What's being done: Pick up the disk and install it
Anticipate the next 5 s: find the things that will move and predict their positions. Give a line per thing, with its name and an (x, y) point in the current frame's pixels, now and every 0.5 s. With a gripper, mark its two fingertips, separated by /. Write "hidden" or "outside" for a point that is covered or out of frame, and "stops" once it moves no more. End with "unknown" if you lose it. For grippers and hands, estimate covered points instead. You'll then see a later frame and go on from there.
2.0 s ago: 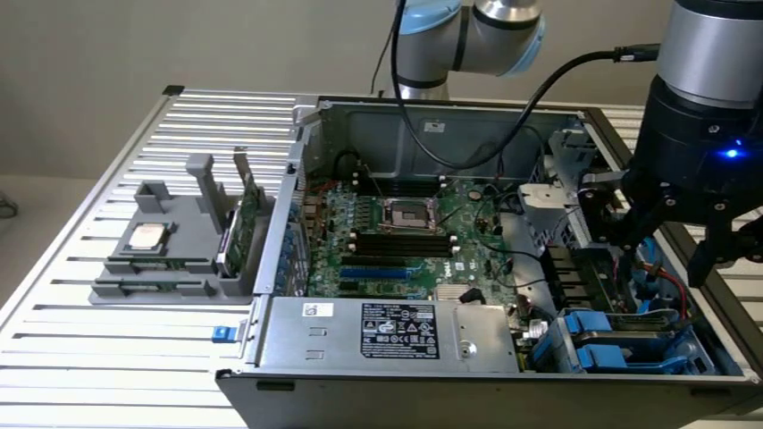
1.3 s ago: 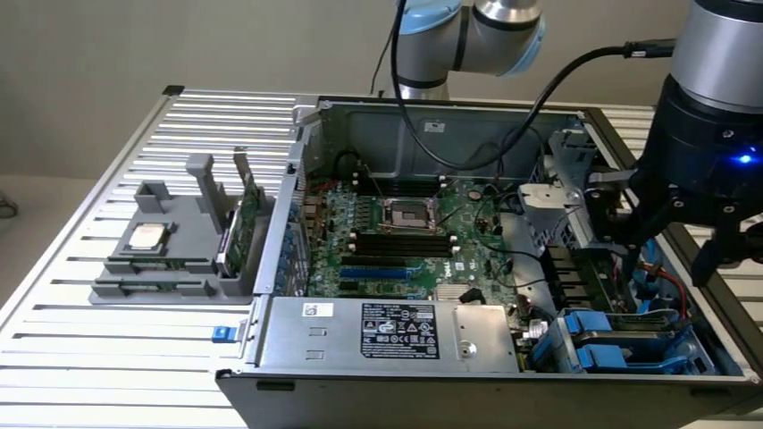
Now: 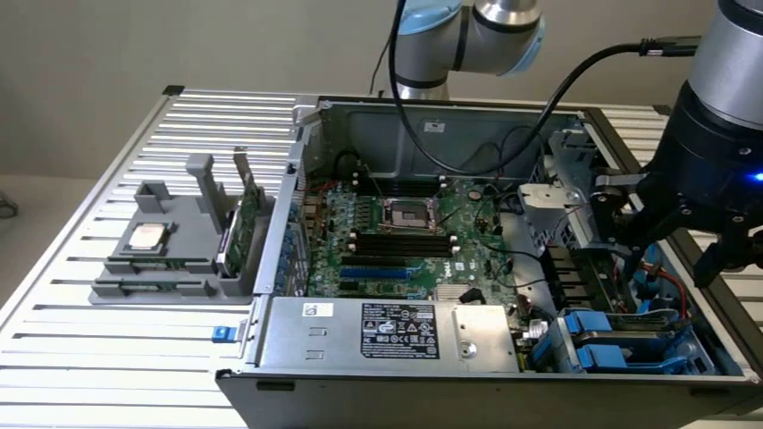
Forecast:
gripper: (696, 278)/(631, 265) (697, 278)/(632, 265) (699, 282)/(635, 268) (704, 289)/(638, 273) (708, 294)/(642, 278) (712, 300)/(645, 282) (712, 302)/(645, 282) (711, 304)/(645, 283) (710, 305)/(644, 282) (711, 305)/(646, 281) (717, 304)/(652, 281)

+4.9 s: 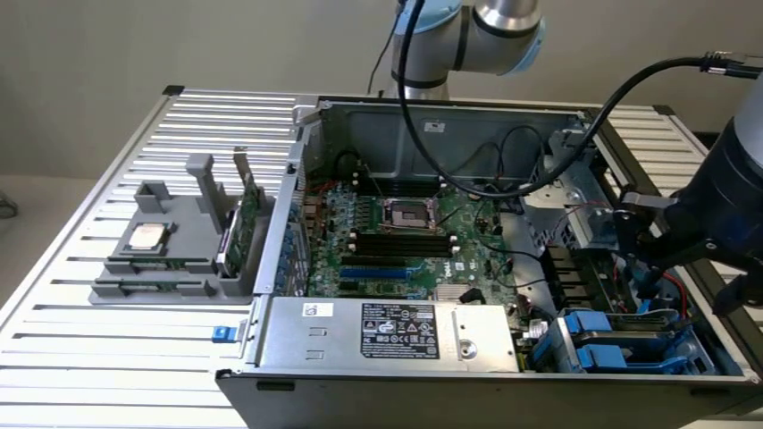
gripper: (715, 304)/(650, 281) (728, 306)/(662, 281) (737, 313)/(671, 287) (739, 322)/(672, 295) (738, 330)/(672, 300) (739, 338)/(674, 305) (740, 346)/(677, 311) (737, 353)/(681, 318) (730, 356)/(691, 329) (728, 361)/(690, 332) (718, 363)/(681, 333)

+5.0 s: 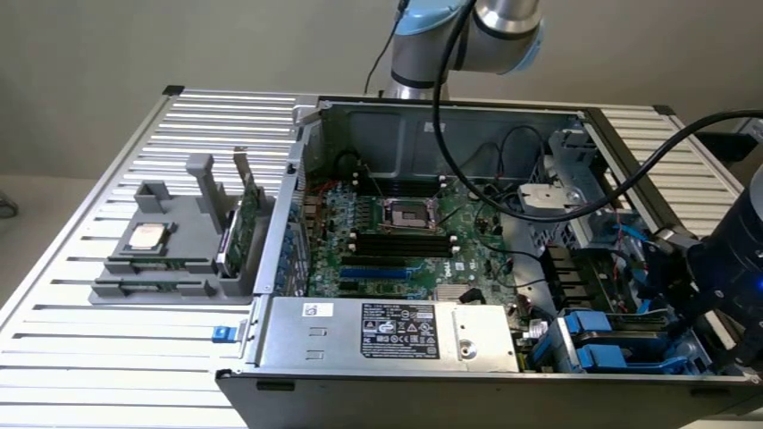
gripper: (718, 363)/(681, 333) (709, 363)/(674, 333) (700, 355)/(667, 325) (695, 346)/(664, 315) (696, 347)/(667, 316) (698, 350)/(671, 318) (698, 354)/(672, 321) (681, 346)/(662, 312) (677, 337)/(660, 303) stops

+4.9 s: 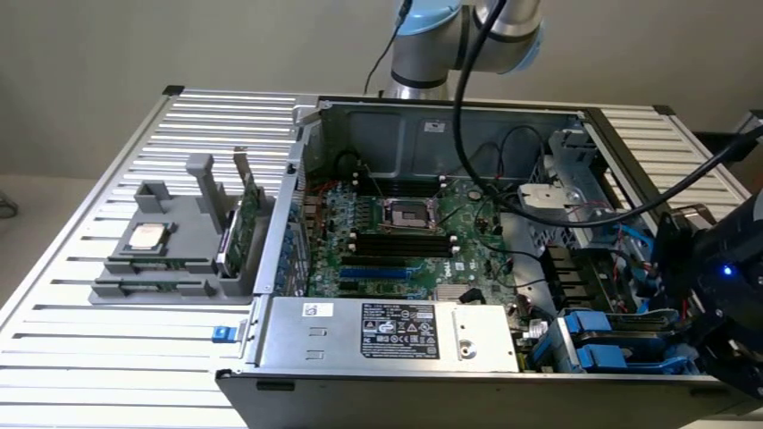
gripper: (676, 340)/(659, 306) (674, 340)/(658, 307) (671, 337)/(656, 303) (671, 336)/(657, 303) (669, 337)/(655, 304) (667, 336)/(655, 303) (667, 336)/(654, 302) (666, 333)/(655, 305) (661, 323)/(658, 315) (657, 323)/(654, 315) (650, 319)/(648, 311)

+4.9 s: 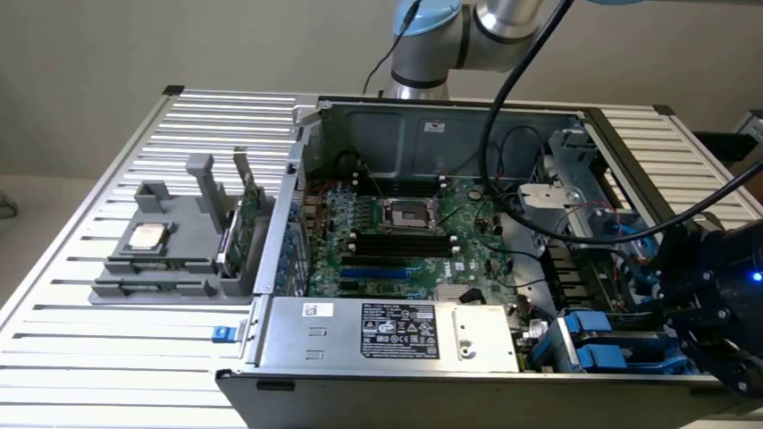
gripper: (651, 320)/(648, 312) (648, 316)/(645, 308) (645, 321)/(641, 313) (637, 319)/(634, 311) (634, 318)/(631, 311) (632, 314)/(629, 307) (635, 311)/(632, 303) (641, 312)/(638, 304) (645, 315)/(642, 308) (647, 318)/(644, 311) (646, 322)/(643, 314)

